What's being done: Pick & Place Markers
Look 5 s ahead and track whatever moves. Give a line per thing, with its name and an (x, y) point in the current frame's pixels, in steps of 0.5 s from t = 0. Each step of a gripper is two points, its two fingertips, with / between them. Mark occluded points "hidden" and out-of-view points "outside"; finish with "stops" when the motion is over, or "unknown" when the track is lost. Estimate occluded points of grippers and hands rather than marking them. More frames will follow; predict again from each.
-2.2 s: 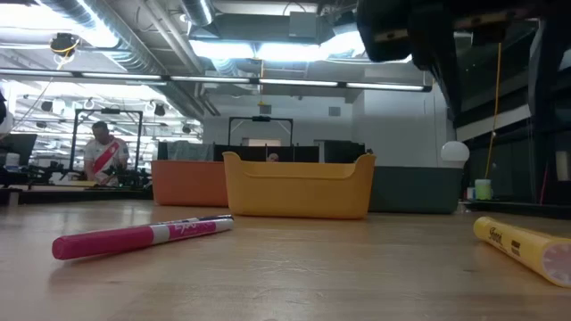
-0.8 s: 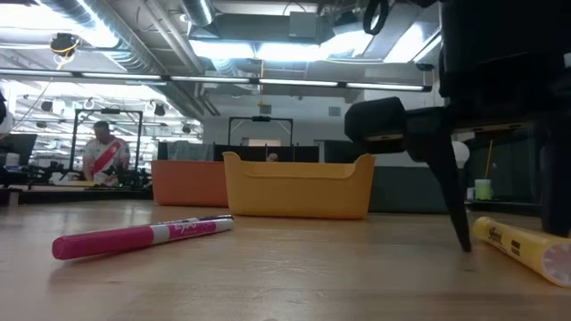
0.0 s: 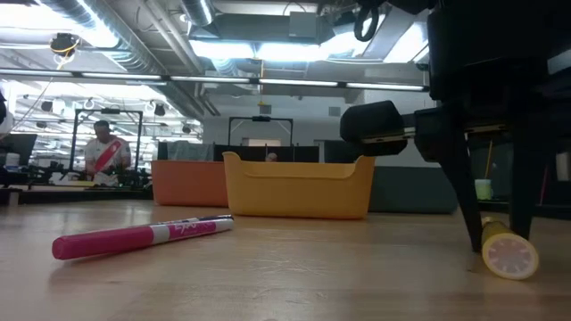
yellow highlighter: (506, 249) (492, 207) hidden hidden hidden hidden hidden hidden hidden hidden hidden
robot's right gripper: (533, 271)/(504, 269) (511, 226)/(484, 226) (501, 156)/(476, 158) (494, 46)/(470, 53) outside outside outside outside outside outside outside

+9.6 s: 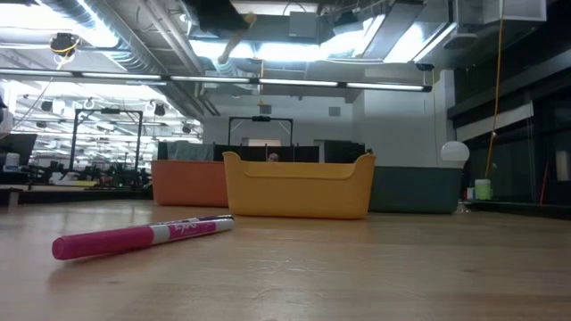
yellow highlighter: (236, 37) (231, 75) (225, 112) (219, 143) (215, 159) hidden hidden hidden hidden hidden hidden
robot's left gripper: (246, 30)/(247, 28) (242, 76)/(242, 75) (236, 115)/(236, 114) (233, 143)/(232, 142) (225, 162)/(225, 161) (223, 176)/(222, 175) (222, 184)/(221, 183) (222, 184)/(221, 183) (222, 184)/(220, 182) (217, 184)/(216, 184) (212, 182)/(212, 182)

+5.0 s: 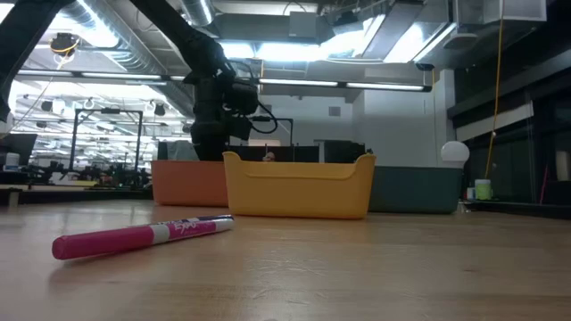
robot's left gripper: (212, 182)/(212, 182) (214, 148)/(214, 148) (222, 106)/(222, 106) (225, 67)/(225, 67) (226, 45)/(226, 45) (243, 23)/(243, 23) outside outside outside (200, 12)/(200, 12) (181, 77)/(181, 77)

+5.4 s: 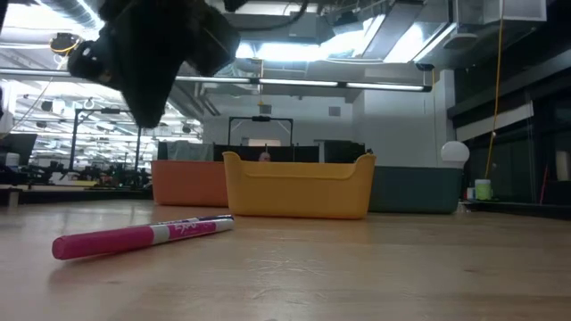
robot's left gripper: (149, 123)/(150, 123) (154, 148)/(160, 145) (154, 160)/(171, 154) (160, 176)/(176, 172) (176, 188)/(192, 184) (179, 201)/(196, 198) (184, 203)/(199, 200) (172, 216)/(187, 214) (207, 202)/(224, 196) (197, 204)/(213, 199) (192, 208)/(206, 205)

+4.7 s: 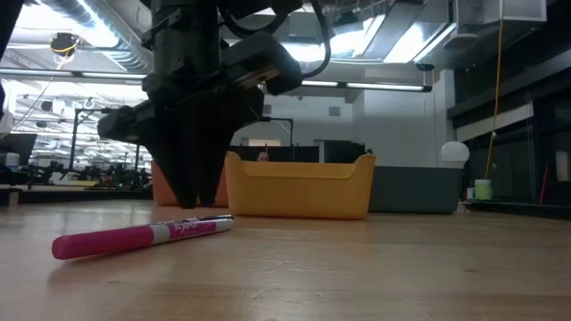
dark purple marker: (183, 222) (183, 222) (183, 222) (183, 222) (183, 222) (183, 222) (183, 222) (183, 222) (183, 222) (176, 223) (170, 224)
robot's left gripper: (189, 206)/(203, 202) (188, 210)/(202, 208) (191, 211)/(204, 208) (189, 211)/(203, 208) (187, 211)/(201, 208) (196, 210)/(211, 206) (201, 210)/(215, 206) (206, 209)/(221, 205) (191, 209)/(205, 207) (185, 221)/(199, 220) (181, 232)/(196, 231)

